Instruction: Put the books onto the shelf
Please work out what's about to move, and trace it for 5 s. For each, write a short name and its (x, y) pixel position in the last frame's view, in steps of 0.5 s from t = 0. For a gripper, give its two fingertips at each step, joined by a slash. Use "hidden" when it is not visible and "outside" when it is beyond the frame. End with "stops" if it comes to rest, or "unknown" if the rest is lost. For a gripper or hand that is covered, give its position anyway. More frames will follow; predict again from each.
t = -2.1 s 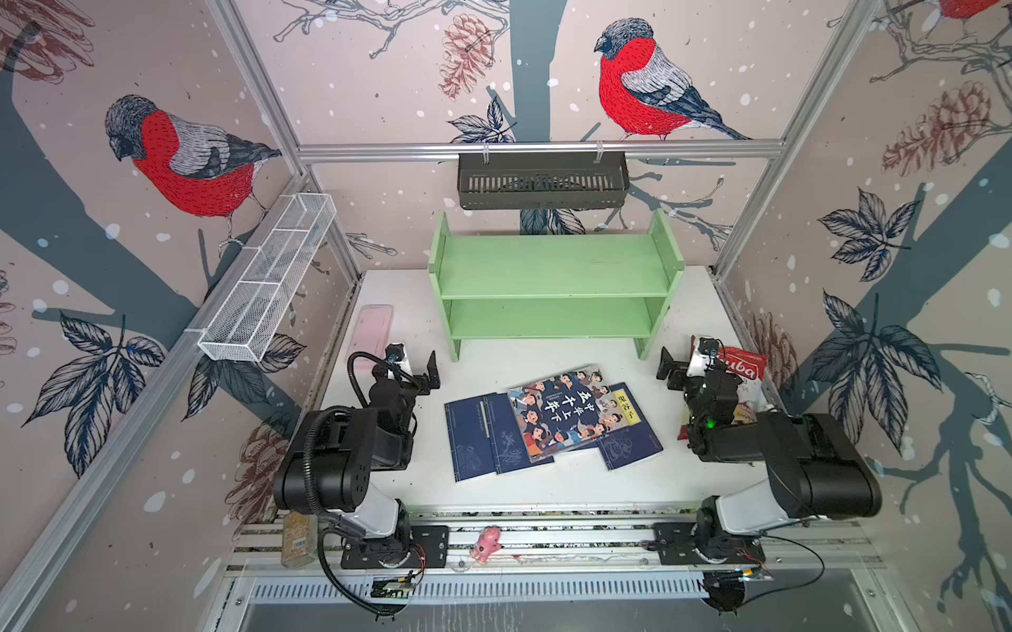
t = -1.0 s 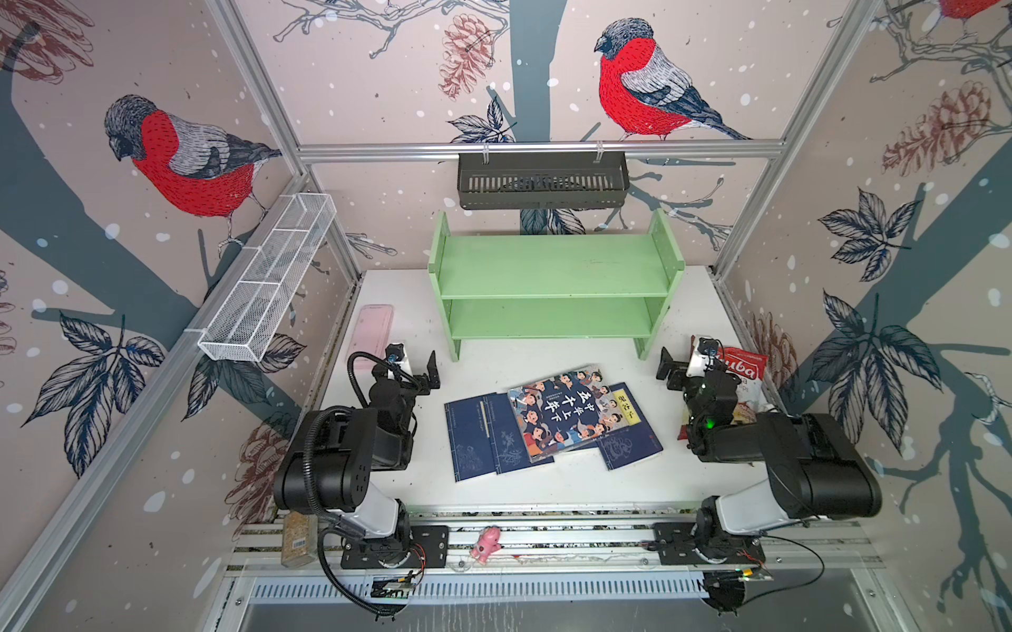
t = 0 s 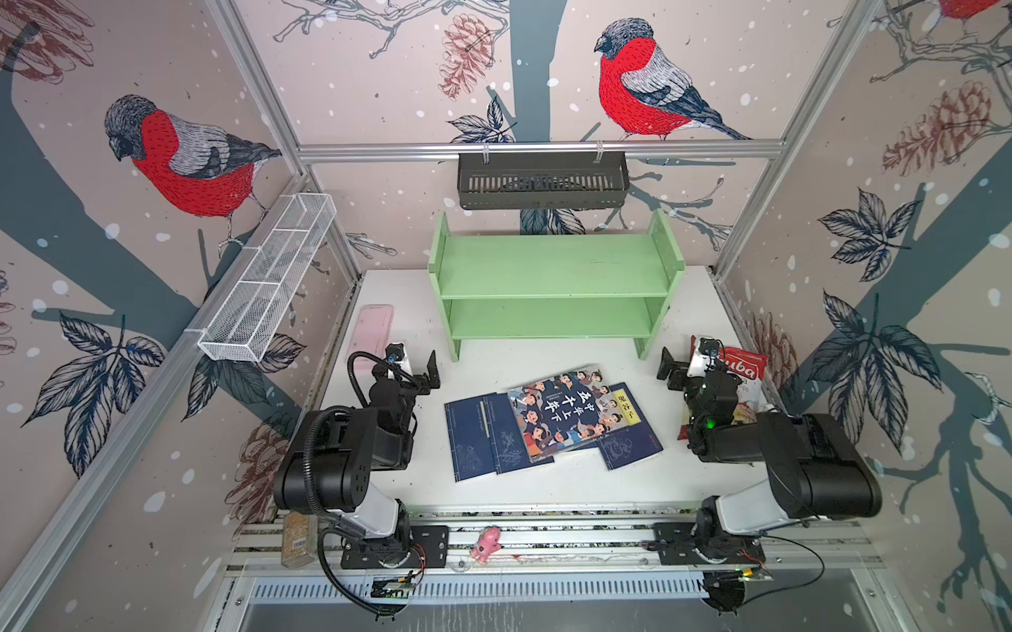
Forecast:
robot's left gripper: (395, 353)/(433, 352) (395, 354)/(434, 353) (391, 344)/(431, 345) (405, 338)/(444, 344) (433, 342)/(467, 345) (457, 359)/(484, 360) (485, 363)/(509, 369) (491, 370)/(514, 376) (494, 376)/(517, 382) (504, 376)/(528, 385) (507, 372)/(531, 382)
robot's right gripper: (666, 345)/(704, 348) (676, 339)/(715, 346) (690, 322)/(728, 339) (639, 354)/(673, 370) (581, 414)/(610, 422) (578, 434)/(599, 448) (580, 429)/(594, 447) (585, 425)/(595, 442) (585, 433)/(595, 449) (585, 430)/(595, 446) (576, 430)/(588, 446)

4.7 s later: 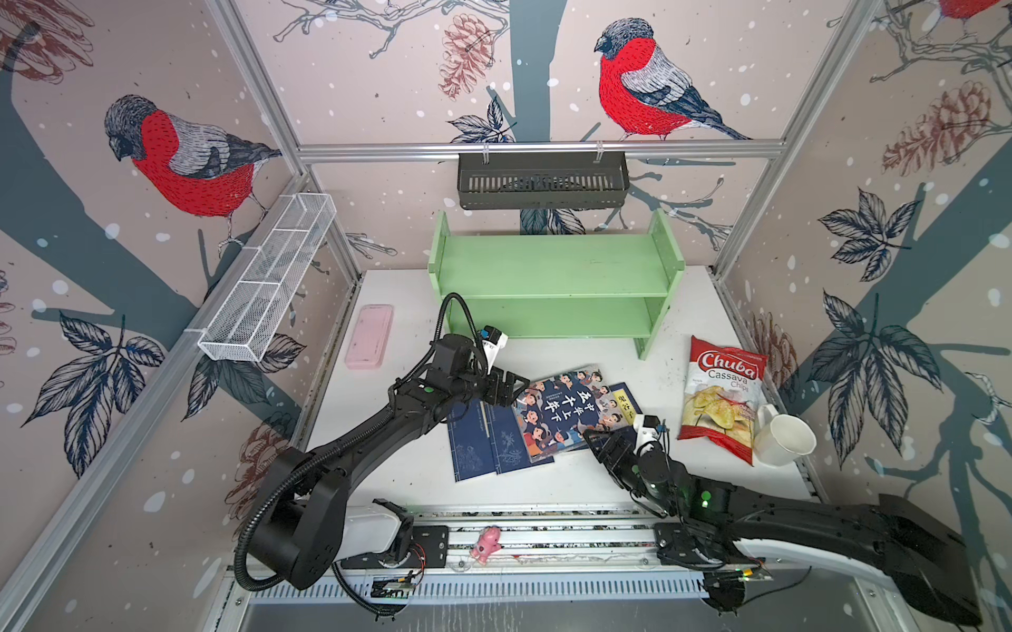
robot's left gripper: (505, 373)/(529, 383) (508, 375)/(531, 386) (512, 381)/(534, 391) (515, 385)/(537, 395) (516, 387)/(537, 396) (519, 390)/(539, 401) (521, 391)/(540, 403) (522, 374)/(541, 389) (517, 375)/(536, 385) (513, 391)/(531, 396) (521, 397)/(540, 404)
robot's right gripper: (583, 431)/(593, 447) (574, 428)/(585, 445) (578, 428)/(588, 445) (579, 427)/(590, 446) (575, 423)/(586, 441) (564, 424)/(573, 437) (569, 429)/(573, 434) (582, 430)/(585, 435) (596, 428)/(598, 433) stops

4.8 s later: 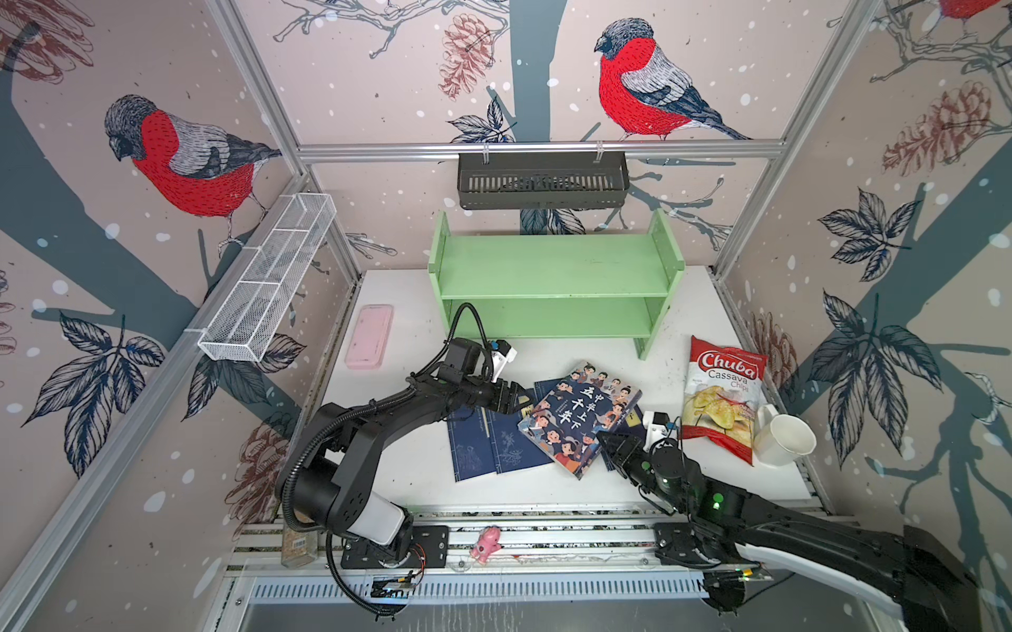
colorful illustrated book: (580, 417) (580, 417) (579, 416) (578, 415) (577, 414) (576, 413) (573, 407) (566, 404) (558, 402) (550, 399) (549, 391)
robot's left gripper: (516, 395)/(534, 400) (526, 401)/(544, 408) (536, 409)/(550, 414) (537, 411)/(550, 417) (536, 412)/(551, 420) (518, 383)/(537, 391) (514, 393)/(530, 397) (516, 399)/(529, 400) (524, 402)/(529, 398) (527, 394)/(527, 392) (525, 385)/(526, 384)
robot's right gripper: (596, 431)/(598, 436) (597, 430)/(599, 434) (597, 430)/(600, 436) (587, 429)/(593, 437) (589, 428)/(592, 432) (590, 425)/(592, 429) (591, 417)/(592, 421) (587, 419)/(588, 422) (579, 420)/(579, 423) (576, 417)/(575, 419) (593, 409)/(586, 412)

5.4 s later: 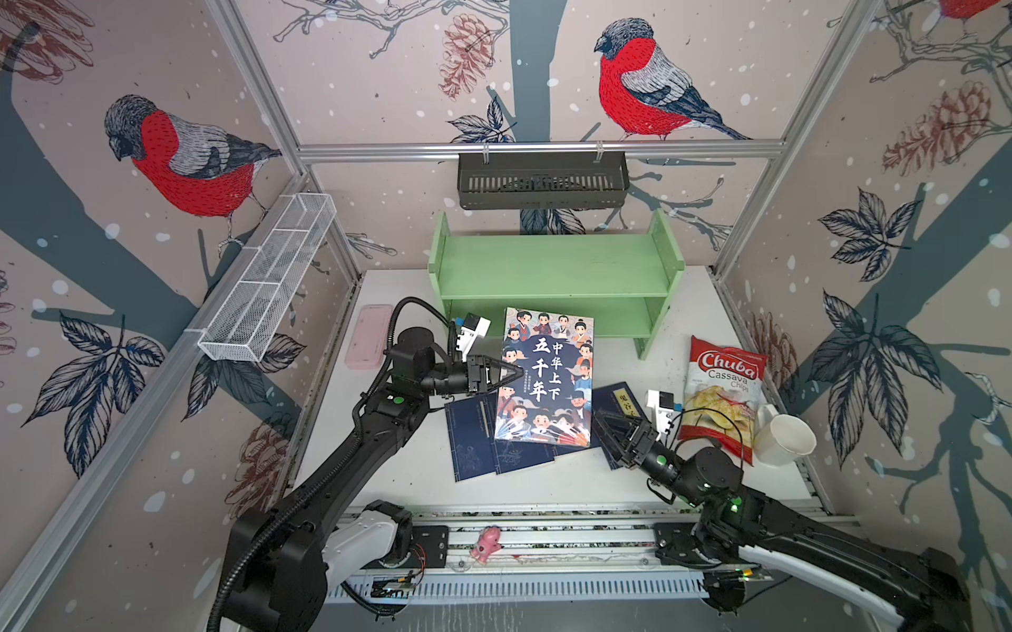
colorful illustrated book: (546, 376) (531, 355) (527, 357) (525, 360) (524, 362) (524, 366) (525, 372) (537, 382) (566, 398) (553, 420) (549, 425)
robot's left gripper: (520, 373)/(522, 371) (504, 356)/(506, 352) (499, 359)/(501, 353) (499, 362)/(500, 356) (498, 364)/(499, 358) (498, 366)/(499, 360) (496, 370)/(498, 358) (493, 372)/(497, 358) (492, 371)/(497, 370) (490, 366)/(500, 375) (494, 374)/(498, 387)
robot's right gripper: (598, 415)/(591, 423) (596, 420)/(589, 430) (578, 416)/(573, 427) (554, 402)/(549, 413) (540, 393)/(537, 402) (534, 390)/(532, 393) (535, 396)/(533, 399) (547, 414)/(546, 417) (584, 429)/(583, 430) (579, 450)/(579, 450) (579, 457)/(578, 455)

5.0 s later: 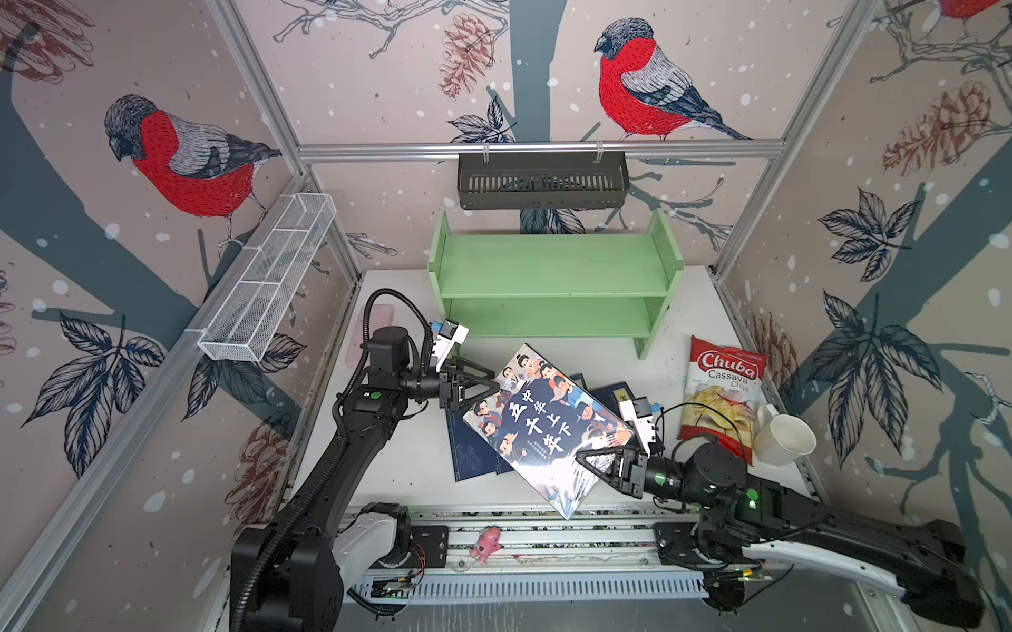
colorful illustrated book: (549, 425) (533, 428) (534, 416) (531, 391) (524, 369) (518, 363) (517, 358) (515, 357) (513, 354) (509, 354) (517, 346)
robot's left gripper: (494, 374)/(498, 387) (499, 383)/(497, 392) (499, 387)/(498, 390) (494, 363)/(496, 363) (480, 357)/(482, 353) (478, 361)/(479, 355) (477, 356)/(478, 350) (478, 355)/(478, 350) (476, 351)/(477, 345) (463, 356)/(468, 339) (441, 357)/(450, 340)
robot's right gripper: (579, 457)/(578, 455) (567, 457)/(567, 454) (570, 442)/(570, 438) (600, 413)/(598, 416) (589, 420)/(590, 430) (567, 414)/(570, 424) (545, 396)/(548, 404) (540, 382)/(541, 389) (537, 377)/(536, 380) (533, 374)/(532, 378) (538, 364)/(537, 368)

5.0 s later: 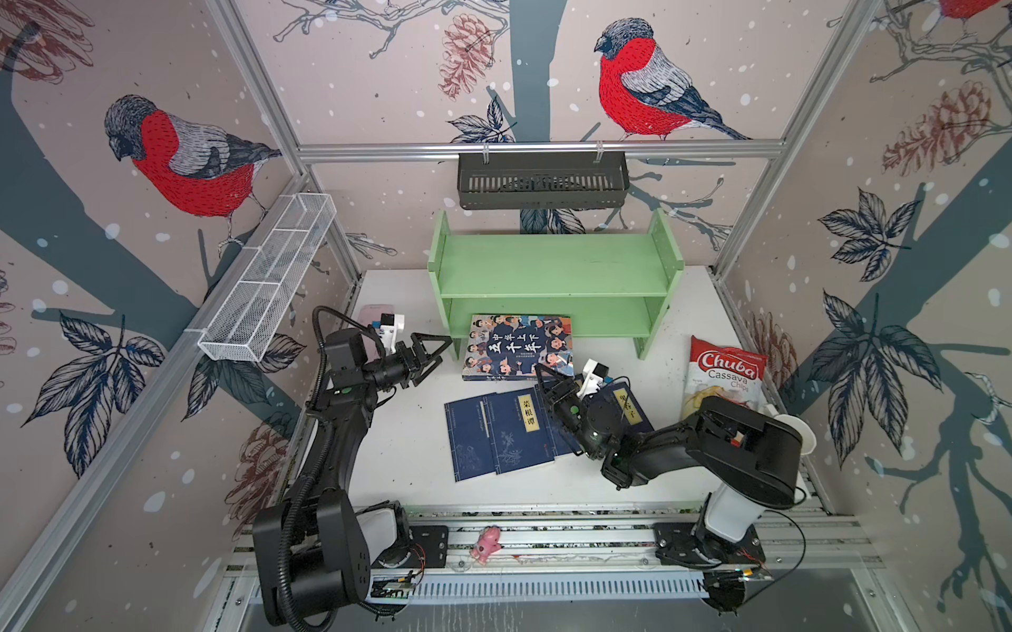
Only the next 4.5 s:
colorful illustrated book: (517, 346) (511, 325) (501, 318) stops
robot's left gripper: (441, 357)/(450, 340) (443, 356)/(449, 340) (444, 354)/(448, 338) (444, 352)/(447, 336) (444, 352)/(447, 335) (446, 350)/(449, 332) (458, 349)/(463, 331) stops
robot's right gripper: (538, 364)/(537, 368) (531, 345)/(531, 349) (521, 330)/(521, 335) (518, 326)/(519, 330) (519, 322)/(519, 328) (515, 316)/(516, 329) (514, 320)/(516, 336) (514, 320)/(517, 339) (509, 318)/(514, 339) (514, 324)/(520, 345)

